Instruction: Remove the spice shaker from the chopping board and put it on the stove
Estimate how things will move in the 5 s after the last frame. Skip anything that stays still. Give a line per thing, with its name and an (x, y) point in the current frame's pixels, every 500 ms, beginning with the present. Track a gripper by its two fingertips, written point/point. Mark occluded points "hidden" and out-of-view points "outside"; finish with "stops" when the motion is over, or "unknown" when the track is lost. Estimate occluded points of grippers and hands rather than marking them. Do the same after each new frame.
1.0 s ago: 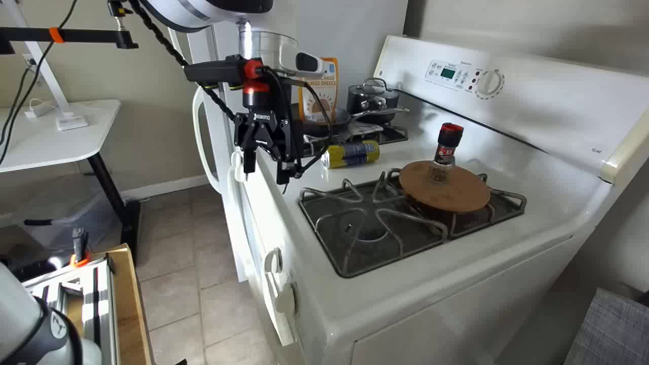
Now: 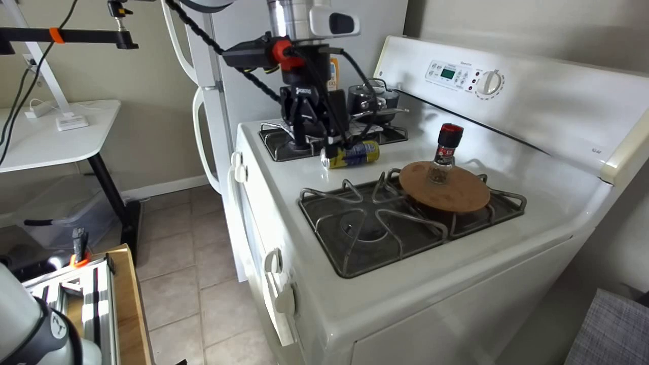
spice shaker with red and black cap: (444, 153) (444, 153) (444, 153) (444, 153) (444, 153) (444, 153) (444, 153) (444, 153) (444, 153) (443, 152) (437, 132)
gripper: (330, 158)/(301, 148) (422, 78)/(384, 67) (428, 74)/(391, 63) (476, 80)/(444, 60) (495, 111)/(464, 90) (486, 129)/(456, 109) (477, 131)/(448, 112) (468, 142)/(442, 123) (463, 147)/(443, 132) (460, 145)/(448, 137) (454, 127)/(441, 119)

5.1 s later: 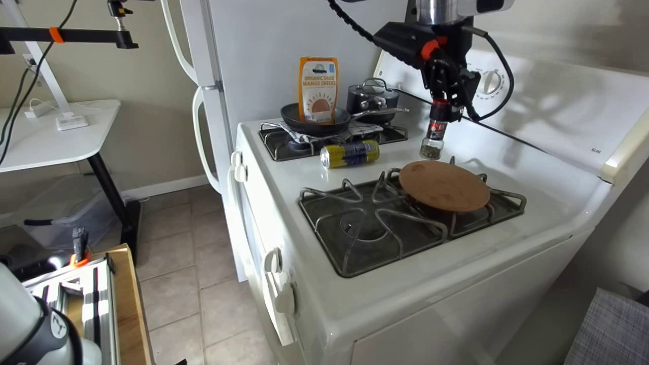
spice shaker with red and black cap: (436, 130) (396, 116) (356, 102) (343, 104) (334, 109) (319, 118) (311, 126) (305, 135) (302, 142) stops
gripper: (453, 121)/(441, 114) (424, 107)/(411, 100) (368, 95)/(358, 87) (363, 94)/(353, 87) (347, 101)/(337, 94) (331, 108)/(321, 101) (322, 116)/(314, 109) (314, 126)/(307, 118) (312, 133)/(306, 125) stops

